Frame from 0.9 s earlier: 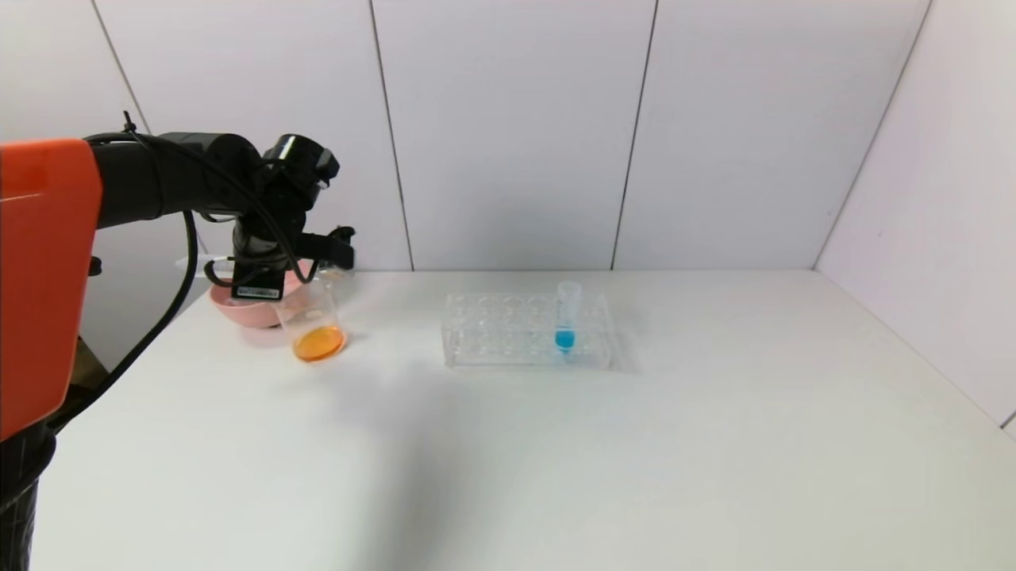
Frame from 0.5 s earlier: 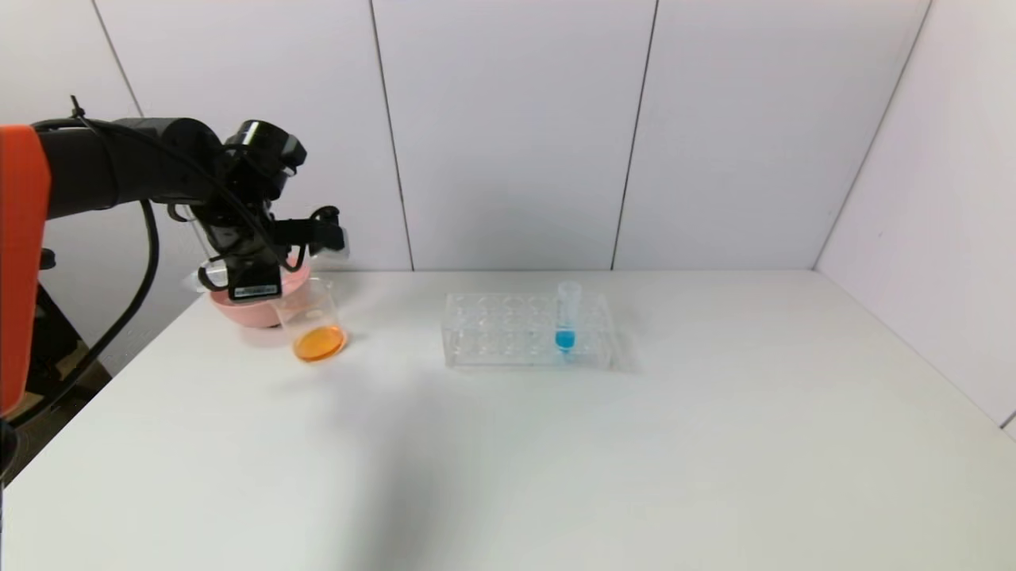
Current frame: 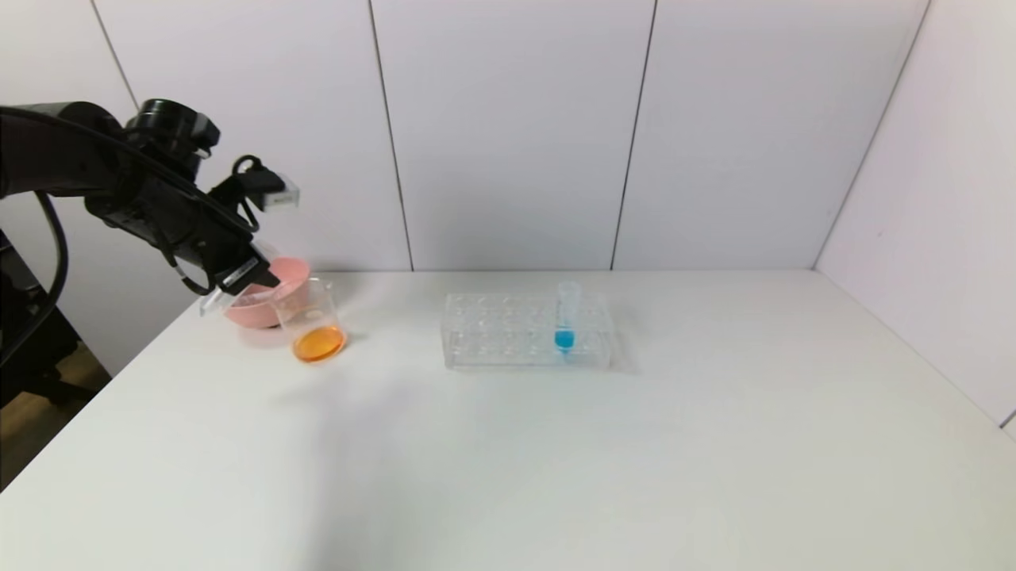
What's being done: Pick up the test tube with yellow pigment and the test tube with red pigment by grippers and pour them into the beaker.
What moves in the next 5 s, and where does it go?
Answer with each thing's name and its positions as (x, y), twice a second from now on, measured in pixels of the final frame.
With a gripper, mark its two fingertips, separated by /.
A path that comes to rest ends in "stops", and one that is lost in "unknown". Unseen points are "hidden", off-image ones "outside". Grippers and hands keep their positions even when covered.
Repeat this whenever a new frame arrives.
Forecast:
clear empty test tube: (237, 279) (220, 260) (192, 218) (222, 228) (251, 251) (267, 271) (281, 289) stops
robot's left gripper: (258, 266)/(269, 278) (227, 240)/(245, 244) (178, 177)/(198, 175) (214, 208)/(232, 206) (243, 229)/(259, 226) (245, 235)/(269, 231) (231, 226)/(287, 218) (263, 199)/(321, 196) (194, 162)/(272, 173) outside outside

